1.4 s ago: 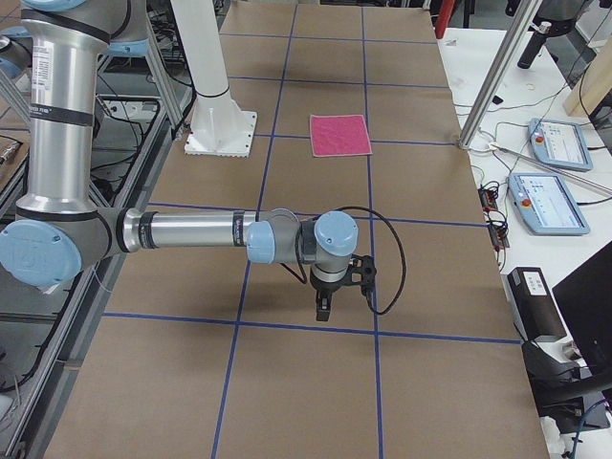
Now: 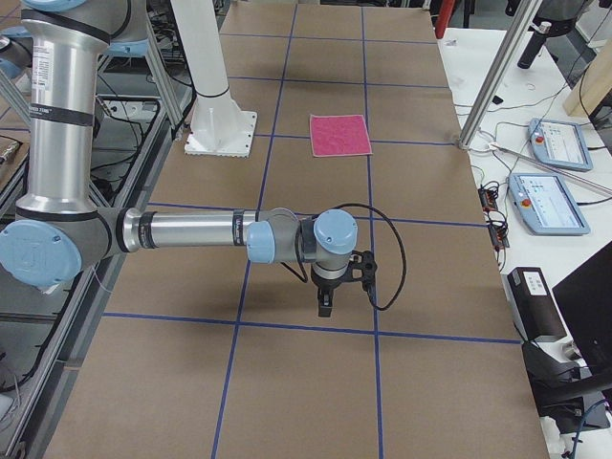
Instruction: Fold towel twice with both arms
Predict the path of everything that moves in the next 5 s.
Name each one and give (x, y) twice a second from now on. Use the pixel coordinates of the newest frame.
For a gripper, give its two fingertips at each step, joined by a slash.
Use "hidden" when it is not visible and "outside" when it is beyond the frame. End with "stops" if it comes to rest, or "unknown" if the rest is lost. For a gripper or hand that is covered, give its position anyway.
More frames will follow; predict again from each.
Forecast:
robot's left gripper: outside/(333, 2) (332, 2)/(332, 6) (332, 16)/(335, 20) (336, 39)/(343, 43) (330, 61)/(339, 65) (315, 84)/(325, 88) (308, 91)/(317, 96) stops
robot's right gripper: (324, 277)/(324, 309) (327, 265)/(328, 297) (326, 256)/(327, 287) (338, 232)/(336, 261) (346, 191)/(341, 216) (341, 163)/(333, 185) (333, 140)/(323, 159) (331, 137)/(319, 153) (329, 142)/(317, 156) (324, 146)/(314, 157) (322, 148)/(312, 158)

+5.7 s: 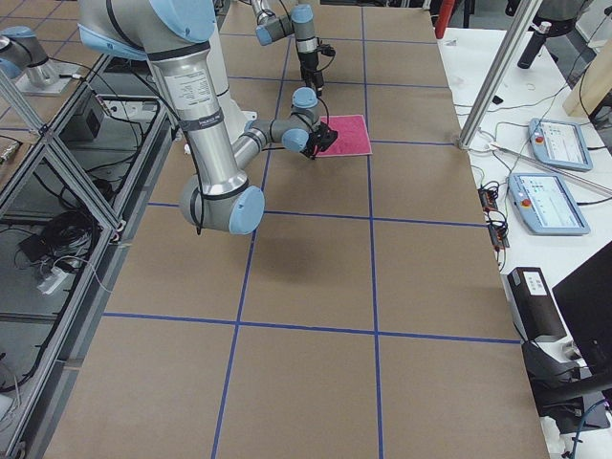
pink and grey towel: (340, 135) (340, 135) (340, 135) (340, 135) (335, 137) (330, 139) stops
robot's left gripper: (309, 92)/(319, 97) (309, 92)/(319, 97) (309, 92)/(319, 96) (308, 93)/(318, 98) (308, 95)/(318, 100) (307, 99)/(317, 104) (307, 108)/(316, 113) (305, 112)/(313, 117) (303, 115)/(309, 119) stops
robot's right gripper: (320, 150)/(313, 158) (318, 152)/(313, 157) (316, 154)/(316, 154) (315, 153)/(315, 153) (308, 150)/(307, 150) (299, 147)/(299, 147) stops

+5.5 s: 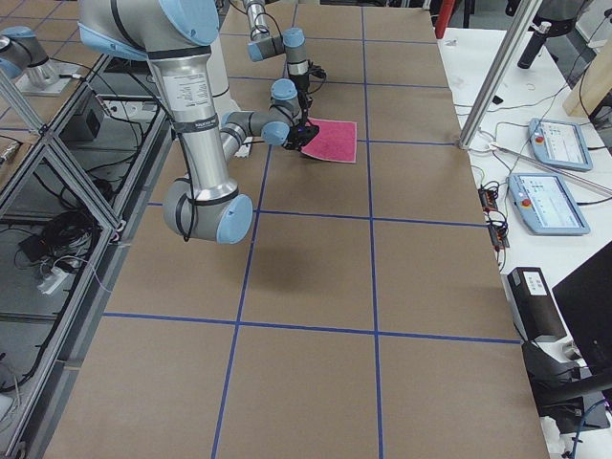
pink and grey towel: (329, 140) (328, 140) (327, 140) (328, 141) (331, 141) (334, 141) (337, 141) stops
robot's left gripper: (305, 117)/(305, 117) (304, 117)/(304, 117) (303, 116)/(303, 116) (306, 115)/(306, 115) (321, 114)/(321, 114) (334, 115)/(334, 115) (343, 116)/(343, 116) stops
robot's right gripper: (299, 149)/(299, 150) (299, 151)/(299, 151) (298, 151)/(298, 151) (306, 150)/(306, 150) (323, 146)/(322, 146) (335, 146)/(334, 146) (344, 147)/(344, 148) (349, 149)/(349, 149) stops

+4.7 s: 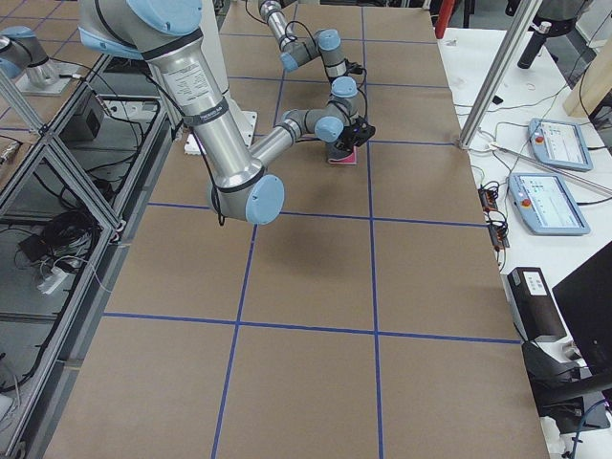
pink and grey towel: (341, 141) (342, 141) (342, 141) (342, 141) (342, 142) (342, 142) (342, 142) (335, 142) (326, 142) (319, 142) (312, 141)
robot's left gripper: (347, 116)/(347, 116) (346, 115)/(349, 116) (341, 111)/(354, 114) (339, 110)/(353, 114) (339, 110)/(353, 114) (339, 110)/(353, 114) (339, 110)/(352, 114) (339, 110)/(353, 114) (338, 106)/(351, 109) stops
robot's right gripper: (351, 152)/(350, 152) (355, 149)/(348, 155) (360, 142)/(344, 155) (352, 145)/(335, 157) (341, 151)/(326, 161) (337, 155)/(325, 162) (331, 159)/(331, 160) (329, 158)/(328, 158) (307, 150)/(306, 151) (287, 142)/(287, 142) (280, 136)/(279, 136)

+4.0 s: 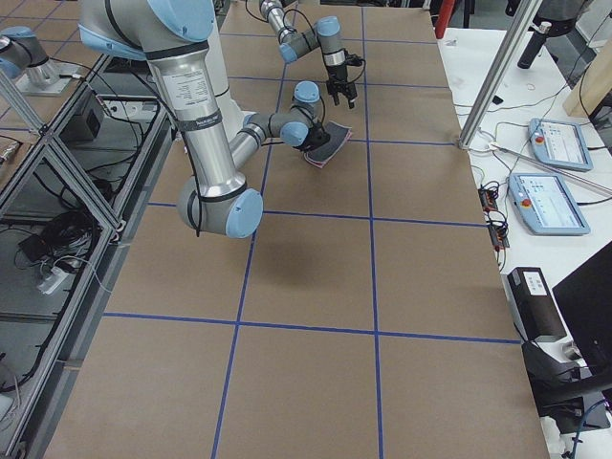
pink and grey towel: (326, 142) (319, 142) (312, 141) (304, 140) (304, 140) (304, 140) (304, 140) (304, 139) (304, 139) (311, 139) (318, 139)
robot's left gripper: (338, 106)/(351, 109) (337, 104)/(350, 107) (336, 105)/(350, 107) (331, 107)/(345, 110) (324, 112)/(335, 116) (320, 118)/(326, 122) (318, 123)/(322, 126) (318, 124)/(321, 127) (319, 125)/(321, 127) (321, 125)/(321, 125) (332, 123)/(332, 123)
robot's right gripper: (306, 150)/(305, 150) (287, 142)/(286, 142) (280, 136)/(279, 136) (293, 131)/(280, 137) (323, 127)/(304, 138) (330, 131)/(312, 142) (331, 133)/(312, 144) (331, 134)/(312, 145) (331, 134)/(312, 145) stops

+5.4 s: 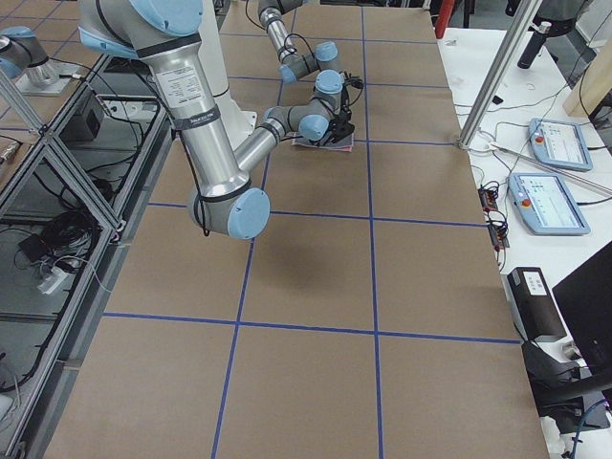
pink and grey towel: (323, 139) (327, 138) (331, 138) (333, 138) (333, 138) (333, 138) (333, 138) (334, 138) (337, 137) stops
robot's left gripper: (347, 129)/(347, 129) (355, 125)/(359, 127) (339, 108)/(347, 112) (319, 113)/(328, 115) (306, 122)/(313, 125) (304, 125)/(308, 127) (303, 126)/(307, 128) (305, 127)/(305, 127) (306, 126)/(306, 126) (321, 122)/(321, 122) (342, 122)/(342, 122)
robot's right gripper: (337, 133)/(318, 145) (341, 134)/(322, 146) (348, 139)/(329, 151) (350, 143)/(331, 156) (349, 145)/(330, 158) (349, 145)/(330, 158) (349, 145)/(330, 158) (349, 143)/(330, 156) (349, 142)/(330, 156) (349, 145)/(330, 158) (347, 147)/(329, 161)

